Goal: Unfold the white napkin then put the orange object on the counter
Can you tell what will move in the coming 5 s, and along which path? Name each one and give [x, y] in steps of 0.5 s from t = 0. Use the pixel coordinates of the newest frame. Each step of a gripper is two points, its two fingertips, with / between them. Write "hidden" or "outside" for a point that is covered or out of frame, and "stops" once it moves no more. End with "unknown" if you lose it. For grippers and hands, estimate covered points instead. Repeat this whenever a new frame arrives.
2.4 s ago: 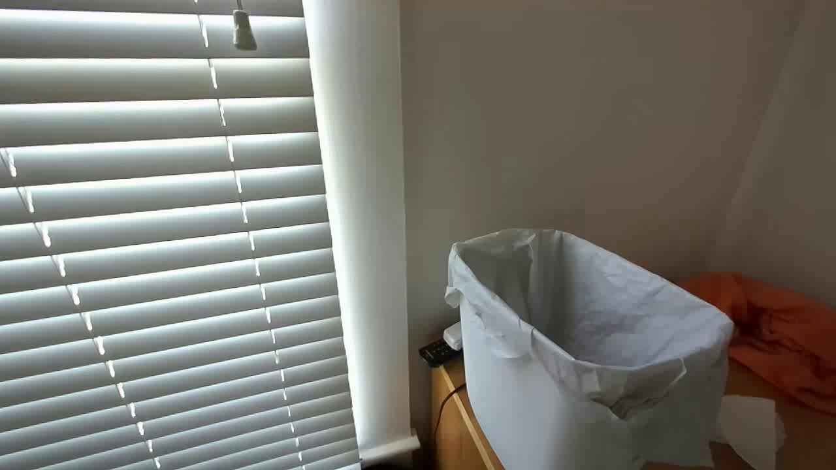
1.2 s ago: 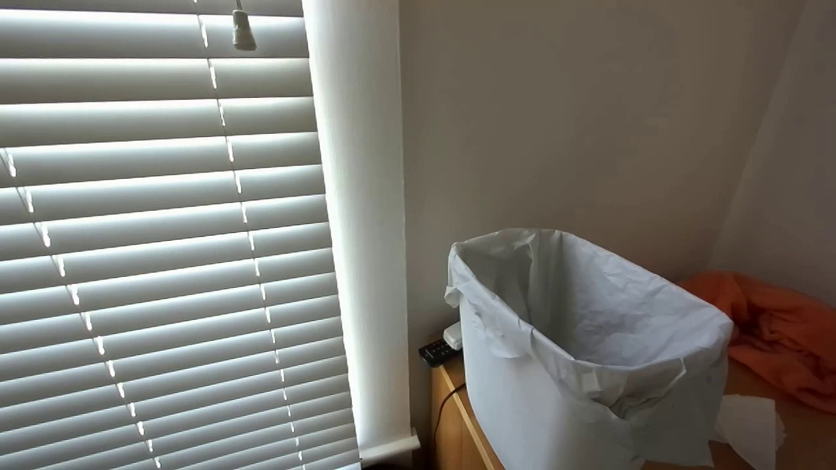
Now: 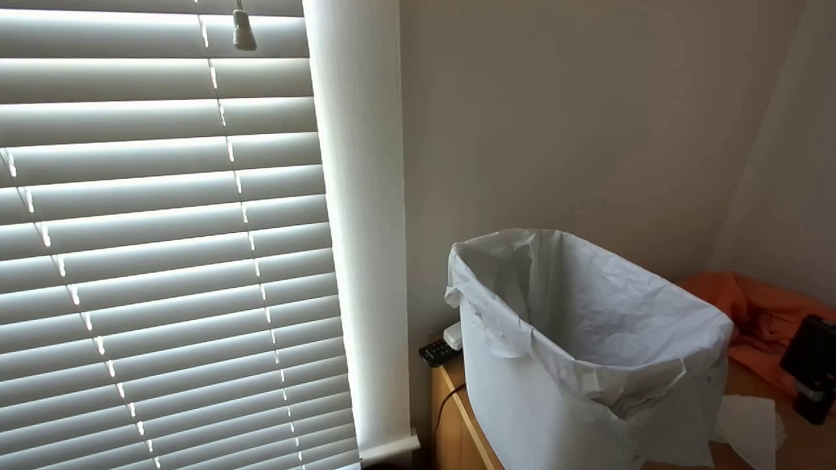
white napkin: [748, 430] [748, 430] [748, 430] [748, 430] [748, 430] [748, 430] [748, 431] [752, 420] [761, 408] stops
gripper: outside/[809, 418] outside/[767, 418] outside/[778, 426] [825, 429]/[759, 439] [789, 434]/[726, 445] [751, 430]/[708, 439] [739, 425]/[730, 426] [754, 405]/[754, 405] [773, 376]/[773, 376] [777, 378]/[776, 378] [799, 364]/[759, 362]

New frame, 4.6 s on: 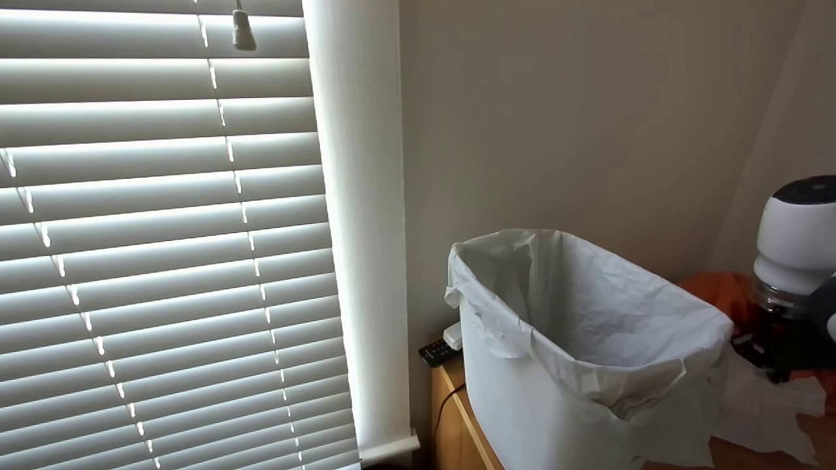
gripper: [779, 378]/[773, 378] [802, 359]/[754, 356] [812, 342]/[739, 333] [790, 376]/[716, 359] [773, 402]/[701, 379] [763, 412]/[701, 391] [745, 407]/[695, 391] [728, 404]/[692, 393] [714, 403]/[700, 399] [709, 392]/[697, 388] [690, 376]/[678, 373]

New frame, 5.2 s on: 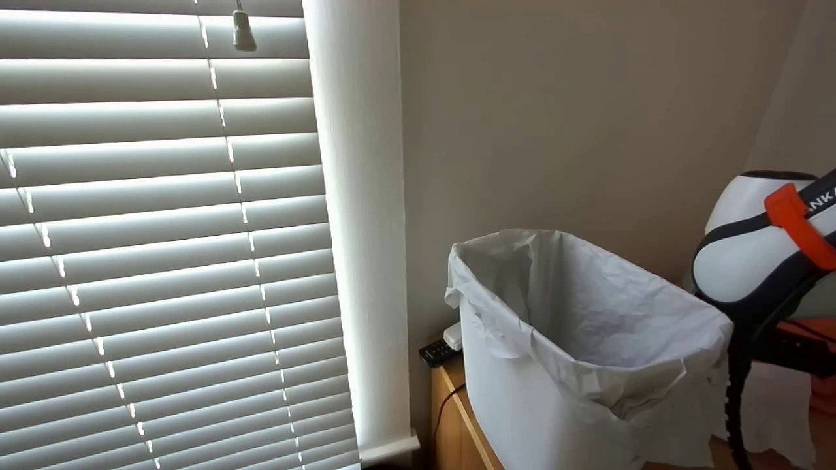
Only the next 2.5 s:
gripper: [680, 386]/[668, 383] [681, 422]/[669, 420] [698, 436]/[682, 433] [721, 437]/[673, 429] [747, 417]/[681, 407] [807, 378]/[734, 372]

